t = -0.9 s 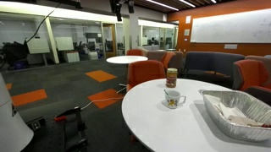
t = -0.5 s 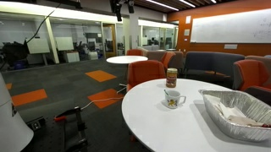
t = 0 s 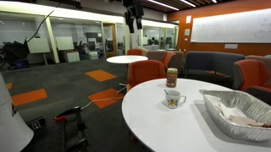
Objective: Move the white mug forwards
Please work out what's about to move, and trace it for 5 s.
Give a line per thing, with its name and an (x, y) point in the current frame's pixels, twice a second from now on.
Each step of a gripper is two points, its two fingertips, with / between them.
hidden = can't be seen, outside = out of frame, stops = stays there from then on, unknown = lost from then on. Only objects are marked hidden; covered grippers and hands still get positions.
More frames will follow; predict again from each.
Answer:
white mug with yellow print: (174, 99) (174, 99) (174, 99) (174, 99) (174, 99) (174, 99) (176, 99) (167, 95) (150, 93) (140, 94) (137, 94)
gripper: (140, 29)/(132, 33) (167, 62)/(162, 59) (173, 82)/(173, 76) (170, 98)/(171, 91) (173, 102)/(173, 95) (173, 103)/(173, 99) (175, 100)/(175, 99) (170, 96)/(169, 95) (150, 92)/(149, 91) (140, 94)/(140, 94) (137, 95)/(137, 94)

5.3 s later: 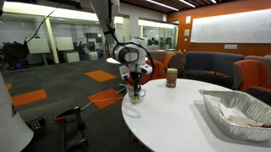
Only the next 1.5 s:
gripper: (136, 95)/(136, 94) (139, 97)/(137, 92) (143, 91)/(139, 84) (144, 81)/(141, 75)

